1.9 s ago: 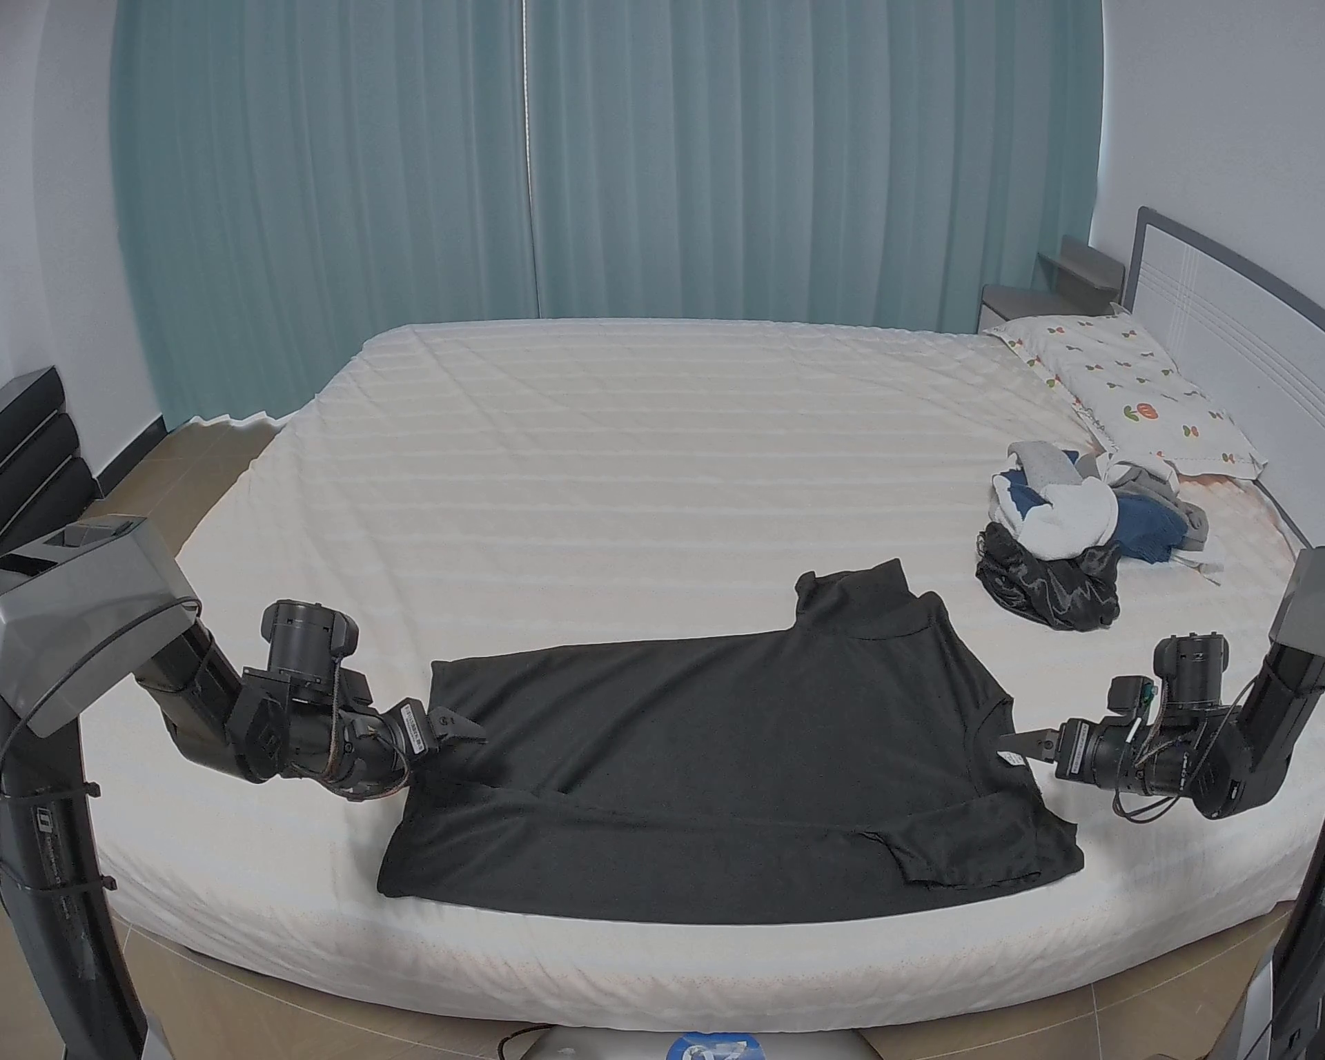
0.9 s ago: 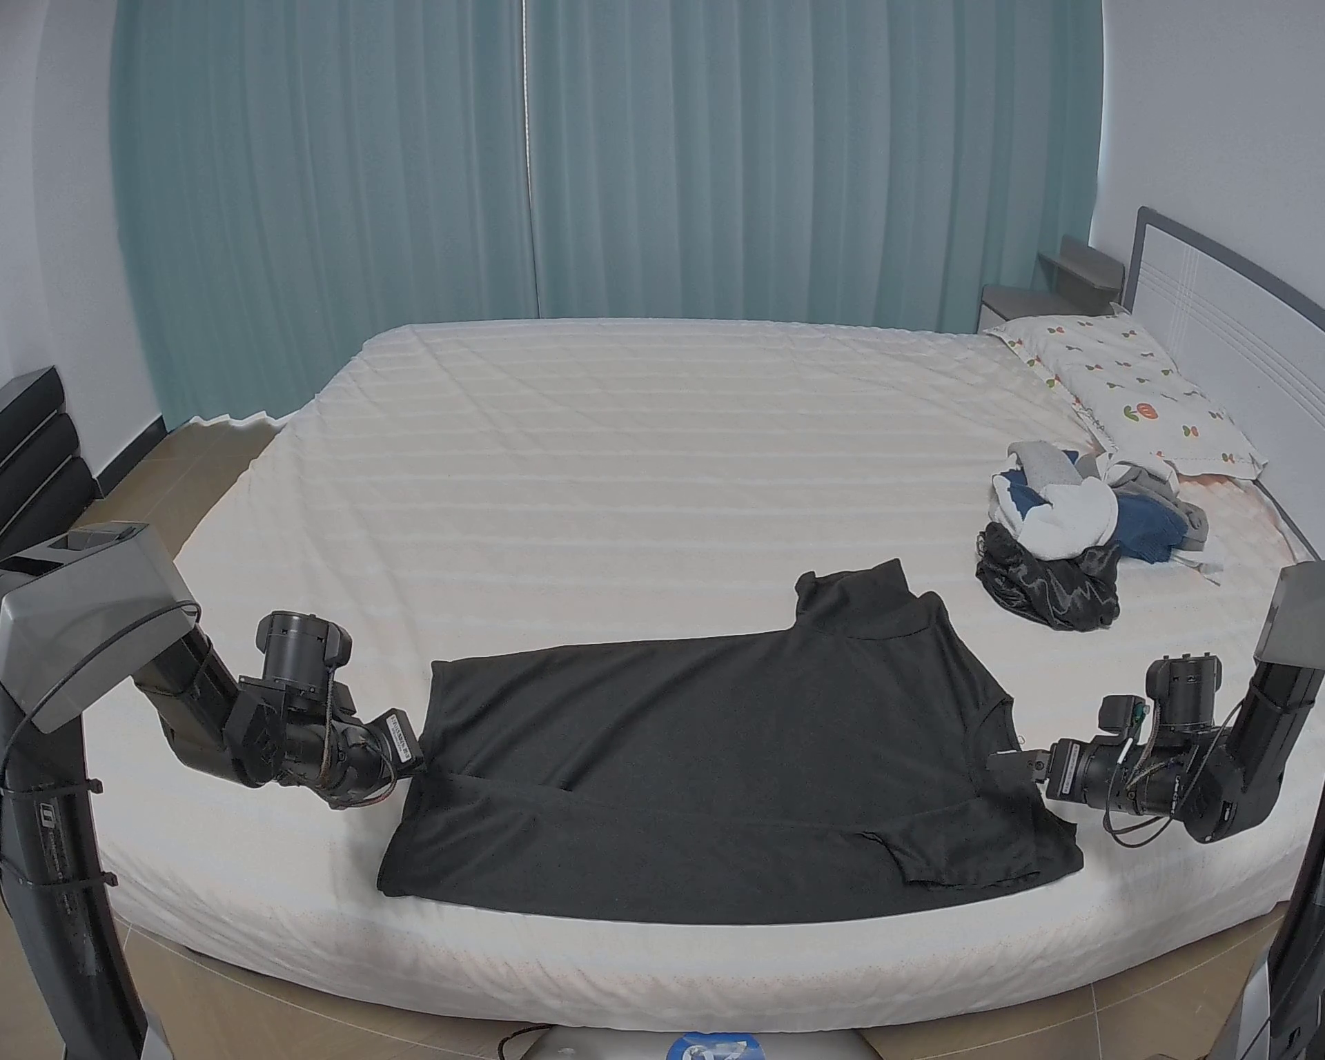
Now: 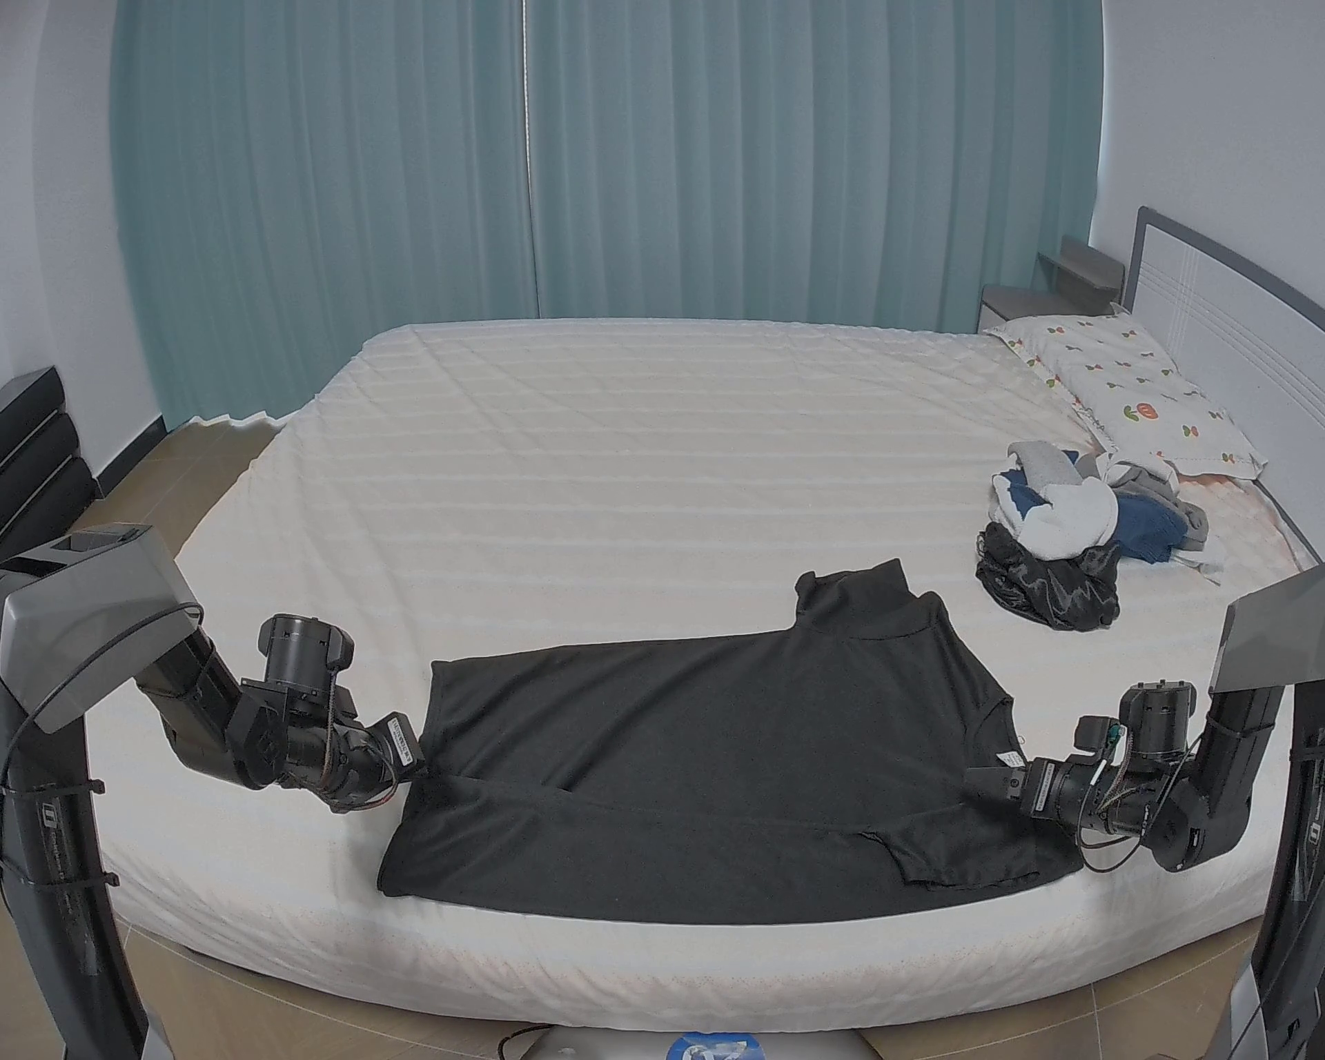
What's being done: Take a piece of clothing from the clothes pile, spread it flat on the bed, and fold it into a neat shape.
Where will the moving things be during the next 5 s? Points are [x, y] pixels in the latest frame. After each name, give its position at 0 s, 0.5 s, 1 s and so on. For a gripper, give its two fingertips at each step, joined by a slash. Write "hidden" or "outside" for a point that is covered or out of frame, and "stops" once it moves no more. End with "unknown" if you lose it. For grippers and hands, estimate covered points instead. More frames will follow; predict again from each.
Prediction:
robot's left gripper: [422, 771]/[426, 769] [422, 773]/[426, 770] [424, 776]/[427, 774] [424, 776]/[427, 774] [423, 776]/[427, 774] [423, 776]/[427, 774] [423, 777]/[427, 774] [422, 782]/[426, 780] [408, 770]/[411, 767] [401, 760]/[405, 757] [374, 763]/[379, 761]
robot's right gripper: [971, 767]/[1025, 777] [1007, 775]/[1010, 776] [1019, 754]/[1022, 755] [998, 746]/[1044, 767] [986, 741]/[1033, 757] [995, 773]/[1009, 776] [1013, 765]/[1016, 765] [1021, 729]/[1024, 730] stops

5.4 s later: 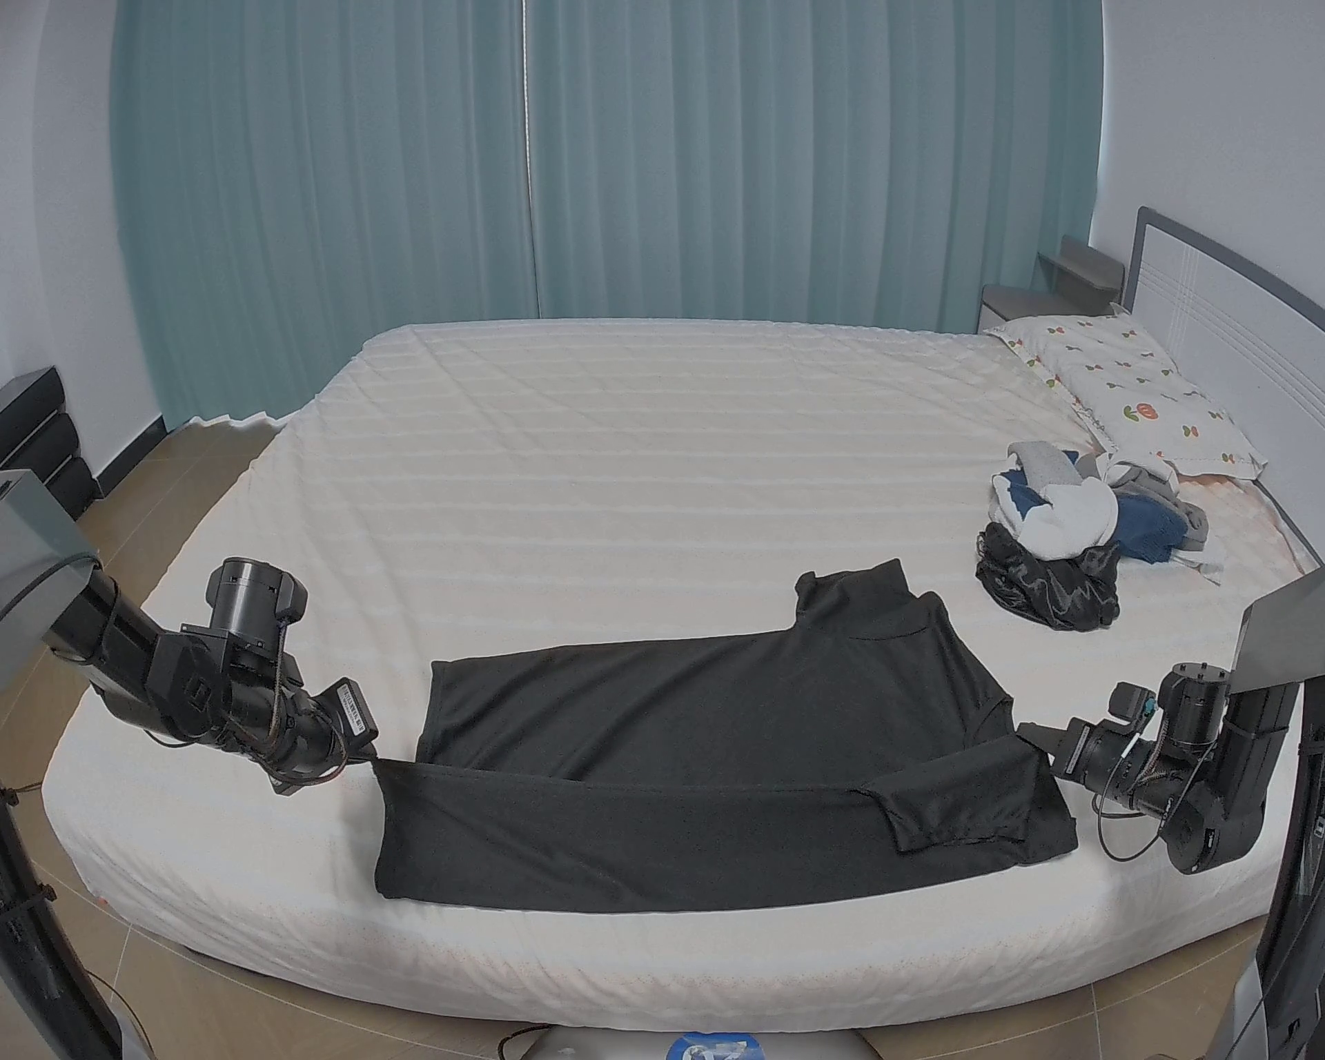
black T-shirt: [745, 754] [745, 754] [745, 754] [745, 754] [745, 758] [745, 780] stops
robot's left gripper: [369, 754]/[373, 751] [388, 770]/[392, 767] [398, 777]/[402, 775] [365, 788]/[432, 733] [368, 764]/[430, 700] [370, 749]/[431, 684] [406, 693]/[462, 631] [423, 682]/[480, 636] [429, 690]/[480, 651] [446, 671]/[450, 668] [446, 672]/[449, 669]
robot's right gripper: [1026, 721]/[1028, 722] [1012, 718]/[1014, 719] [987, 723]/[1017, 734] [1009, 687]/[1043, 722] [1015, 679]/[1047, 716] [1009, 684]/[1042, 720] [1004, 691]/[1038, 727] [1004, 693]/[1037, 729] [1000, 688]/[1034, 724] [971, 631]/[1013, 668] [934, 571]/[989, 601]

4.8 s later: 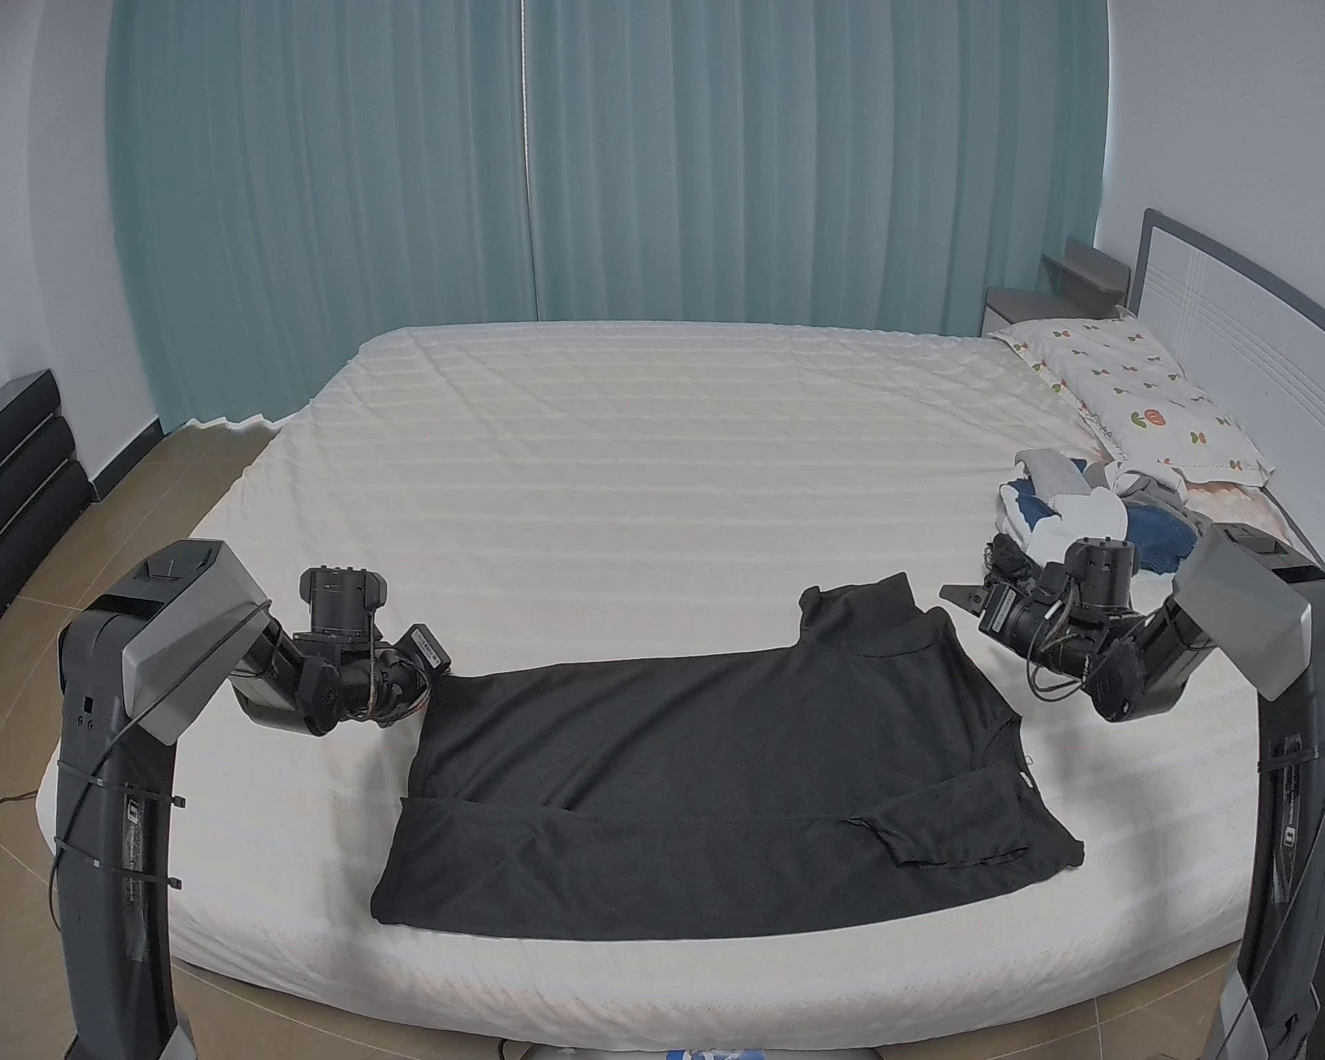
black T-shirt: [745, 780] [744, 779] [744, 777] [738, 775] [728, 773] [728, 784] [729, 800] [731, 815] stops
robot's left gripper: [446, 672]/[449, 668] [446, 674]/[449, 670] [445, 670]/[448, 667] [429, 631]/[432, 628] [417, 615]/[420, 611] [414, 637]/[417, 633] [419, 668]/[422, 665] [407, 713]/[411, 711] [405, 750]/[409, 750] [401, 766]/[414, 765] [368, 746]/[433, 730]
robot's right gripper: [946, 585]/[997, 618] [916, 586]/[972, 613] [947, 608]/[950, 609] [966, 583]/[968, 585] [977, 588]/[979, 590] [984, 635]/[986, 637] [992, 660]/[995, 662] [1010, 698]/[1012, 699] [1013, 746]/[1016, 747] [1002, 757]/[1019, 762] [1003, 687]/[1047, 711]

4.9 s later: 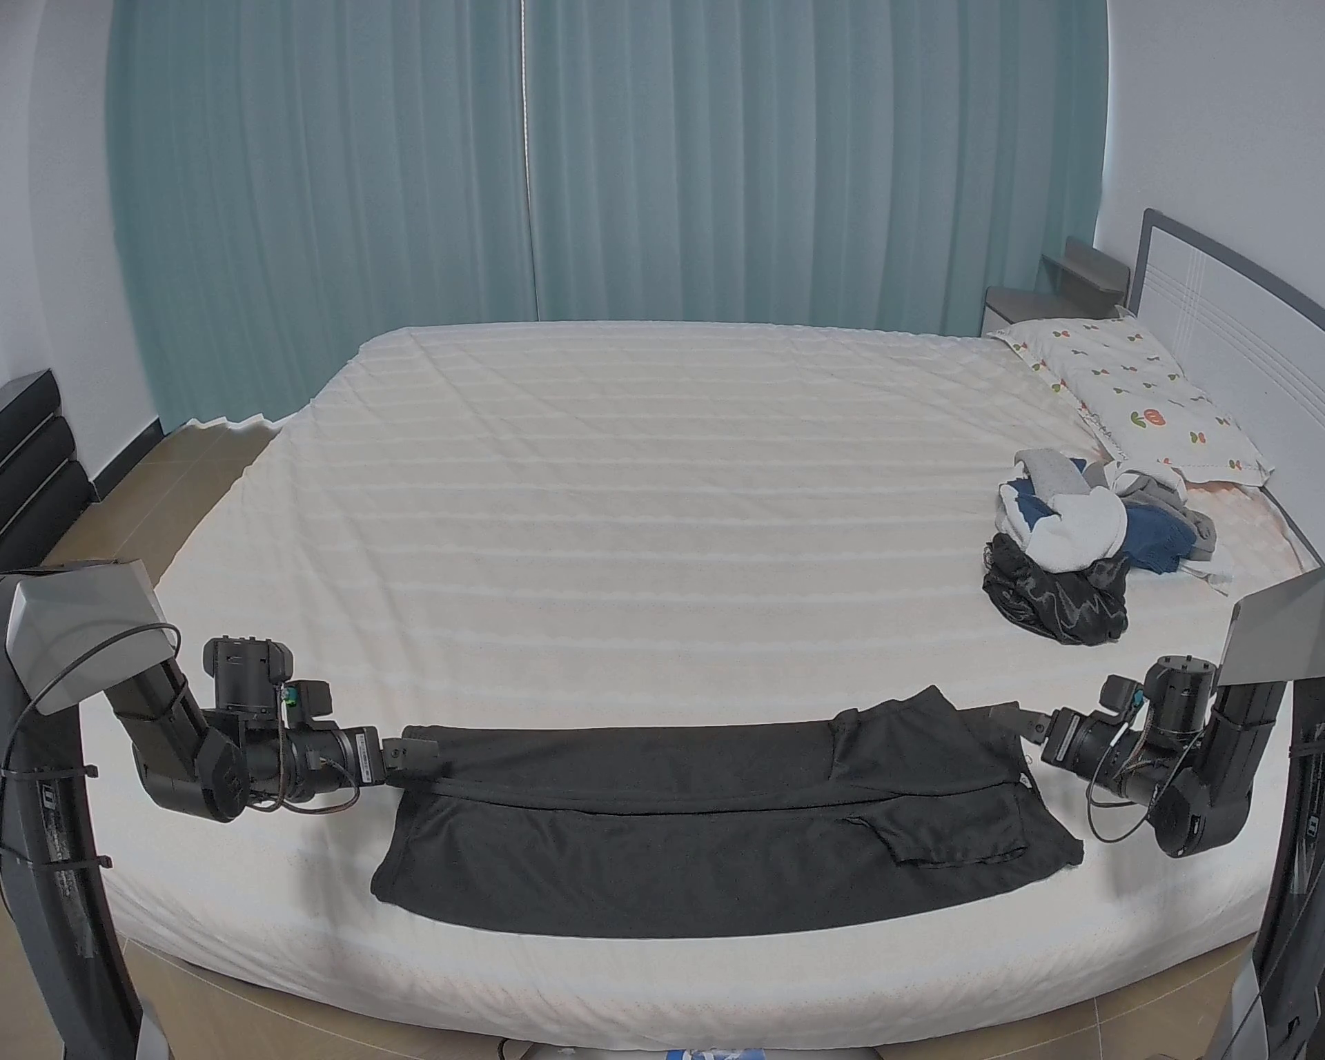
robot's left gripper: [368, 754]/[435, 747] [390, 717]/[449, 672] [411, 726]/[463, 687] [428, 717]/[431, 714] [420, 712]/[424, 710] [414, 696]/[417, 694] [413, 701]/[421, 693] [390, 725]/[445, 673] stops
robot's right gripper: [998, 704]/[1045, 723] [1004, 667]/[1041, 705] [1006, 675]/[1041, 716] [992, 673]/[1026, 710] [1007, 679]/[1010, 682] [1020, 665]/[1022, 668] [1012, 672]/[1021, 684] [965, 624]/[999, 664] [932, 667]/[974, 697] [969, 715]/[974, 717] [990, 725]/[993, 726]

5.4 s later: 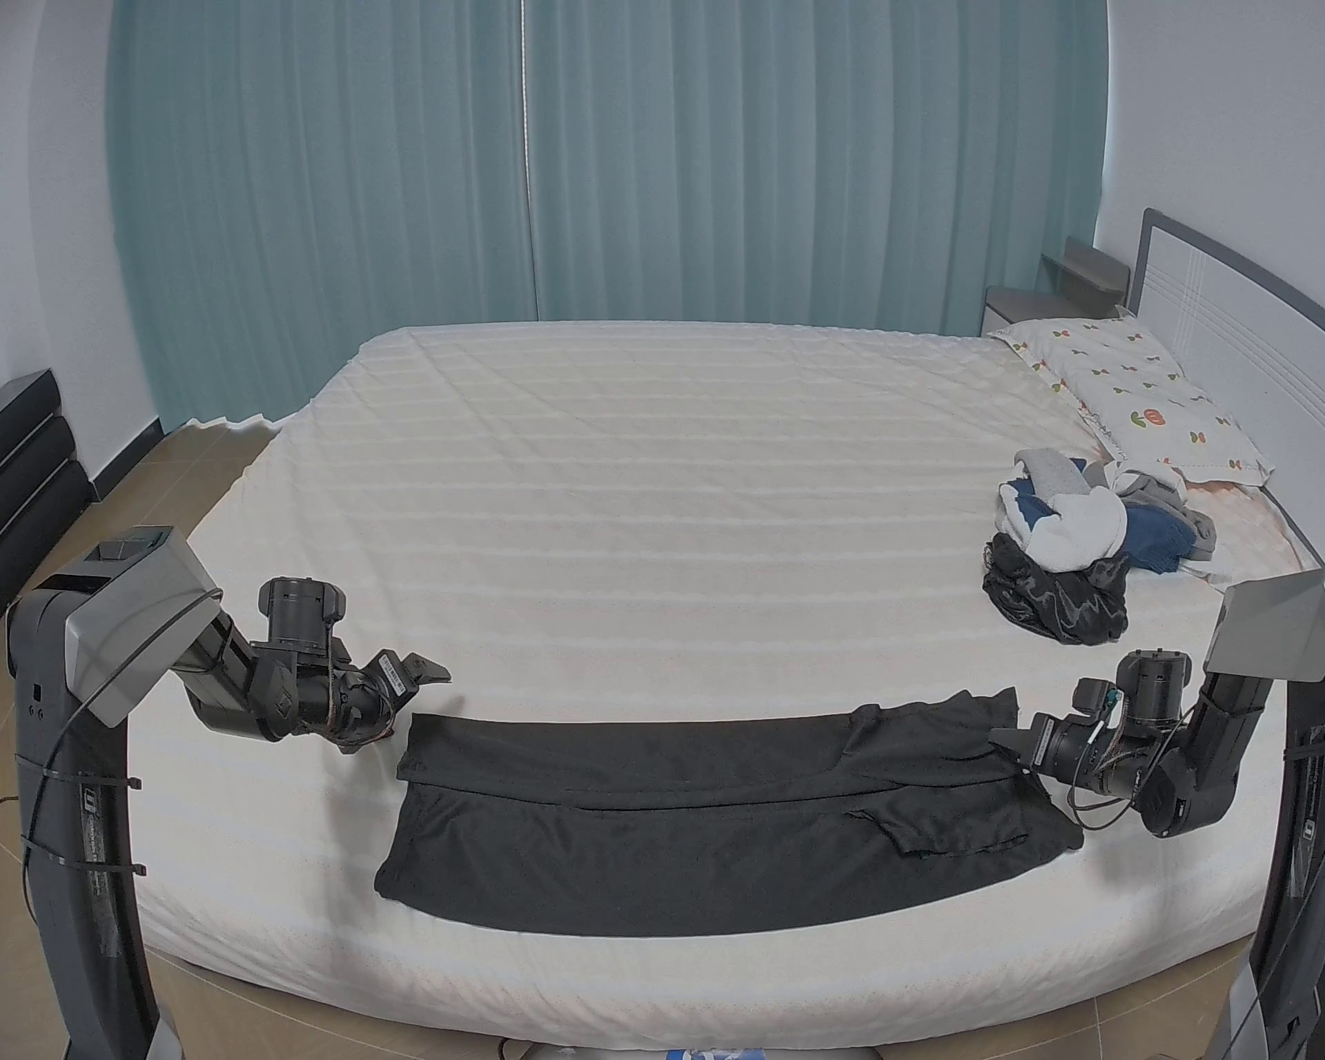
black T-shirt: [729, 816] [729, 816] [729, 816] [729, 816] [729, 808] [729, 778] stops
robot's left gripper: [391, 727]/[446, 676] [391, 727]/[446, 676] [388, 728]/[443, 675] [367, 691]/[422, 633] [362, 761]/[418, 701] [370, 802]/[431, 745] [383, 803]/[447, 751] [402, 807]/[406, 805] [389, 819]/[394, 816] [358, 784]/[423, 735] [402, 734]/[464, 694]
robot's right gripper: [997, 726]/[999, 728] [1001, 740]/[1004, 740] [983, 707]/[1032, 727] [993, 640]/[1041, 670] [1016, 675]/[1055, 725] [1016, 691]/[1051, 744] [1015, 695]/[1050, 748] [1019, 694]/[1053, 747] [1020, 693]/[1055, 747] [1024, 685]/[1057, 739] [1018, 698]/[1052, 751]

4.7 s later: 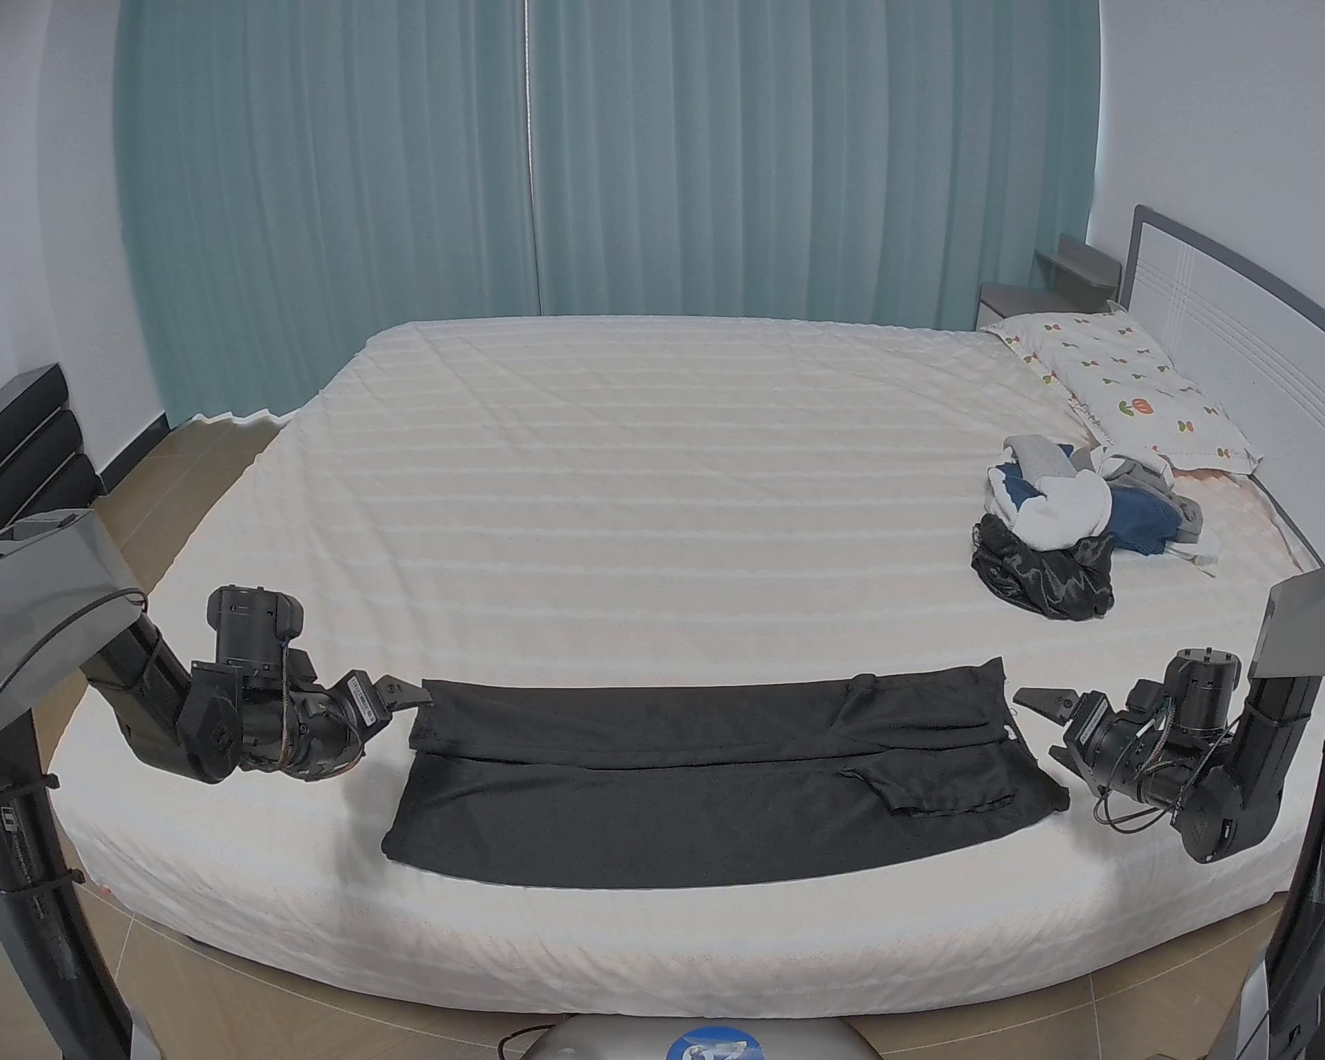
black T-shirt: [729, 776] [729, 776] [729, 776] [729, 776] [729, 776] [729, 776] [723, 774] [723, 774] [723, 774] [715, 779] [699, 782]
robot's left gripper: [365, 749]/[429, 699] [407, 740]/[471, 710] [415, 748]/[478, 723] [410, 724]/[474, 698] [420, 749]/[484, 734] [445, 740]/[473, 734] [437, 726]/[443, 725] [436, 721]/[442, 719] [446, 718]/[451, 715] [466, 718]/[472, 715] [509, 727]/[516, 725]
robot's right gripper: [1023, 688]/[1056, 742] [1016, 703]/[1049, 755] stops

